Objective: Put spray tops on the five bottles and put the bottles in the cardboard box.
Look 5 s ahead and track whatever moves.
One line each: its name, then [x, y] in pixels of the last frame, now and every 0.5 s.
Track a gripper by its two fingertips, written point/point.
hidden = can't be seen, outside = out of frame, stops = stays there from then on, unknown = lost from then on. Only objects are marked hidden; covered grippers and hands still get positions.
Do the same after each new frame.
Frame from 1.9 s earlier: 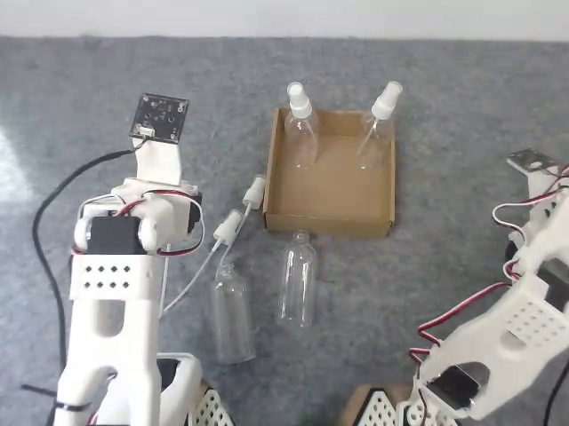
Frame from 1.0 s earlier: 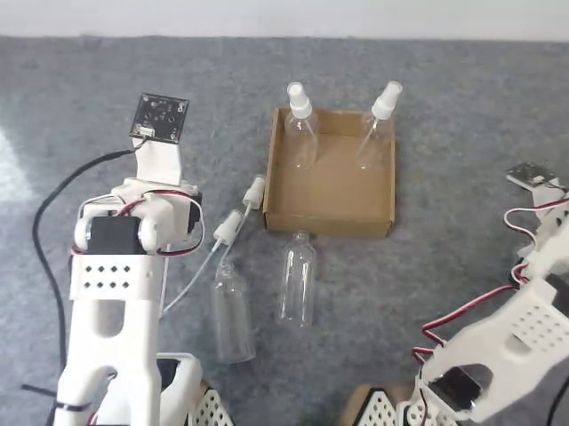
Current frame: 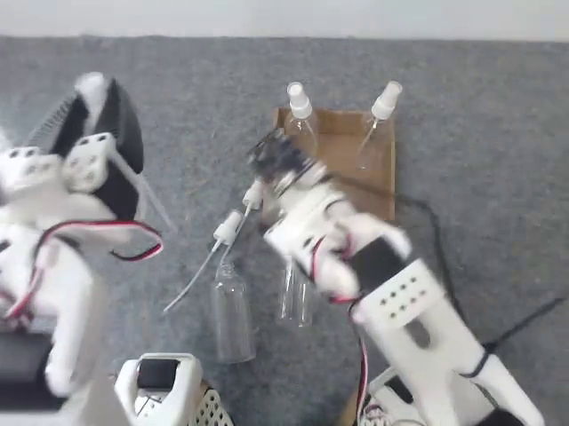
clear plastic bottle: [283, 222] [246, 252] [252, 258] [255, 253] [265, 243] [275, 230] [281, 196] [273, 171] [268, 170] [301, 154] [304, 159]
white spray top with tube: [118, 138] [167, 135] [187, 142] [208, 163] [235, 185] [256, 183] [272, 150] [266, 120] [259, 120] [300, 110] [304, 122]
left gripper: [80, 91]/[113, 79] [136, 88]/[167, 78] [158, 90]/[187, 83] [184, 117]/[212, 111] [212, 147]/[239, 145] [215, 144]/[257, 151] [189, 153]/[255, 165] [191, 189]/[255, 209] [194, 191]/[248, 214] [145, 189]/[190, 190] [133, 188]/[149, 186]
right gripper: [264, 222]/[292, 199] [218, 254]/[248, 227] [216, 252]/[250, 222] [217, 244]/[252, 213] [227, 227]/[259, 195] [240, 210]/[272, 183] [248, 174]/[290, 152] [241, 146]/[288, 125] [236, 150]/[281, 130] [276, 135]/[316, 123] [282, 141]/[319, 132]

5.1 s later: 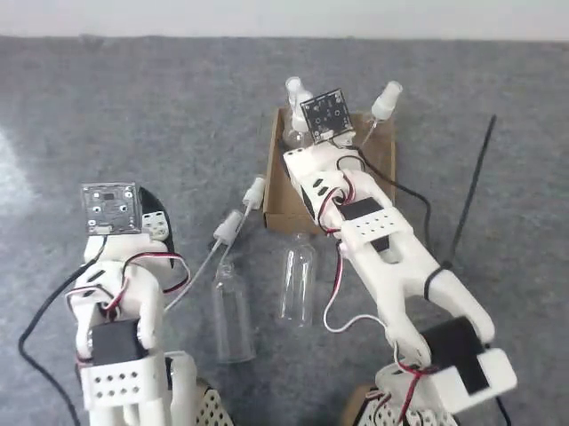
white spray top with tube: [302, 125] [301, 136] [302, 137] [302, 138] hidden hidden hidden hidden [313, 145] stops
right gripper: [282, 144]/[318, 134] [282, 153]/[318, 142] [282, 153]/[319, 143] [282, 154]/[319, 144] [285, 156]/[326, 145] [289, 158]/[335, 146] [288, 159]/[342, 143] [289, 145]/[345, 132] [291, 146]/[349, 132] [276, 243]/[323, 224] [279, 284]/[316, 265]

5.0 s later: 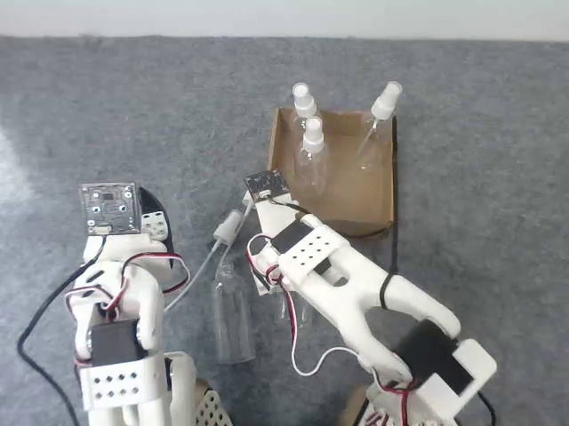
clear plastic bottle: [298, 280] [344, 275] [393, 280] hidden hidden hidden hidden hidden hidden hidden hidden
white spray top with tube: [212, 249] [212, 249] [212, 249] [212, 249] [207, 248] [195, 244] [192, 243] [190, 242] hidden hidden hidden
white spray top with tube: [246, 211] [246, 211] [246, 211] [246, 211] [241, 211] [231, 207] stops
left gripper: [132, 188]/[141, 186] [132, 188]/[141, 186] [133, 186]/[143, 185] [201, 201]/[220, 206] [213, 218]/[237, 227] [199, 213]/[219, 220] [197, 211]/[217, 218] [189, 206]/[207, 211] [173, 193]/[192, 199] [174, 200]/[193, 204] [175, 206]/[195, 209]
right gripper: [279, 284]/[316, 265] [326, 272]/[359, 260] [375, 276]/[412, 268] [496, 260]/[528, 267] [486, 272]/[516, 283] [486, 272]/[516, 283] [486, 272]/[516, 283] [487, 272]/[516, 283] [488, 271]/[517, 281] [491, 254]/[521, 266] [494, 238]/[524, 250]

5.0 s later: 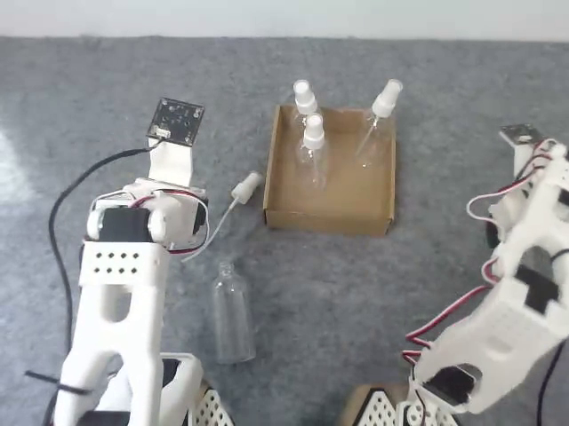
clear plastic bottle: hidden hidden hidden [286, 246] [272, 259] [264, 269] [269, 265] [277, 259] [282, 254] [286, 250] [290, 247]
white spray top with tube: hidden hidden [166, 231] [157, 172] [170, 162] [197, 156] [224, 175] [252, 199] [264, 204] [271, 204] [278, 203]
left gripper: [175, 206]/[195, 209] [173, 200]/[193, 202] [163, 186]/[184, 187] [123, 118]/[151, 110] [132, 109]/[161, 99] [167, 105]/[196, 98] [199, 130]/[226, 125] [230, 161]/[256, 160] [222, 166]/[252, 166] [204, 165]/[240, 166] [186, 163]/[227, 165]
right gripper: [494, 238]/[524, 250] [487, 224]/[517, 234] [467, 167]/[499, 171] [297, 228]/[327, 208] [244, 255]/[273, 225] [229, 262]/[258, 223] [233, 255]/[262, 217] [242, 245]/[270, 209] [248, 239]/[278, 205] [253, 233]/[286, 202] [259, 227]/[294, 199]

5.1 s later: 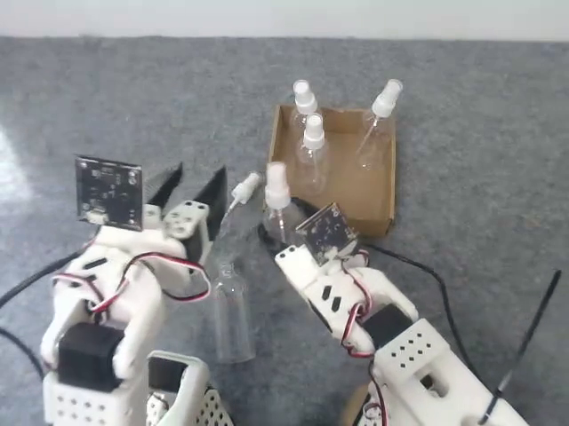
clear plastic bottle: [291, 246] [290, 184] [277, 170] [326, 175] hidden hidden hidden hidden hidden hidden hidden
white spray top with tube: [279, 203] [289, 132] [276, 117] [331, 134] hidden hidden hidden hidden hidden hidden hidden
left gripper: [182, 162]/[225, 165] [188, 194]/[241, 200] [229, 201]/[284, 222] [227, 199]/[281, 219] stops
right gripper: [260, 226]/[296, 199] [264, 162]/[309, 146] [252, 154]/[299, 138] [301, 150]/[347, 137] [338, 141]/[383, 132] [346, 142]/[388, 134] [350, 144]/[390, 137] [351, 149]/[390, 141] stops

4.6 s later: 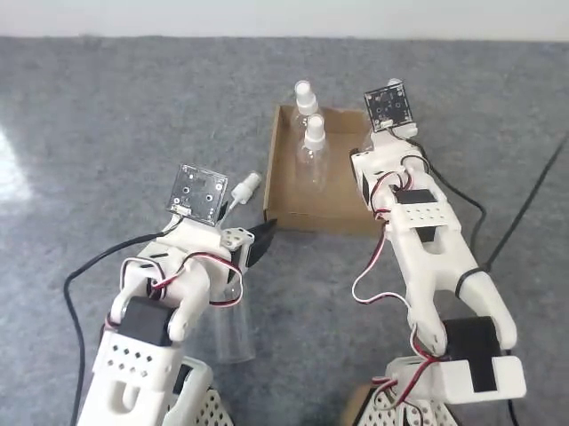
white spray top with tube: hidden hidden hidden [391, 138] [391, 139] [390, 140] hidden hidden [377, 150] stops
left gripper: [227, 201]/[277, 219] [227, 202]/[277, 220] [227, 202]/[277, 220] [227, 202]/[277, 220] [227, 202]/[277, 220] [227, 202]/[277, 220] [227, 202]/[277, 220] [182, 193]/[234, 204] [71, 174]/[121, 166] [4, 163]/[48, 143] [4, 162]/[48, 142]
right gripper: [354, 151]/[393, 143] [355, 150]/[395, 142] [356, 149]/[397, 142] [357, 147]/[398, 141] [357, 149]/[414, 138] [358, 147]/[428, 131] [363, 131]/[435, 110] [338, 140]/[406, 115] [261, 212]/[314, 182] [211, 301]/[249, 266] [213, 325]/[248, 289]

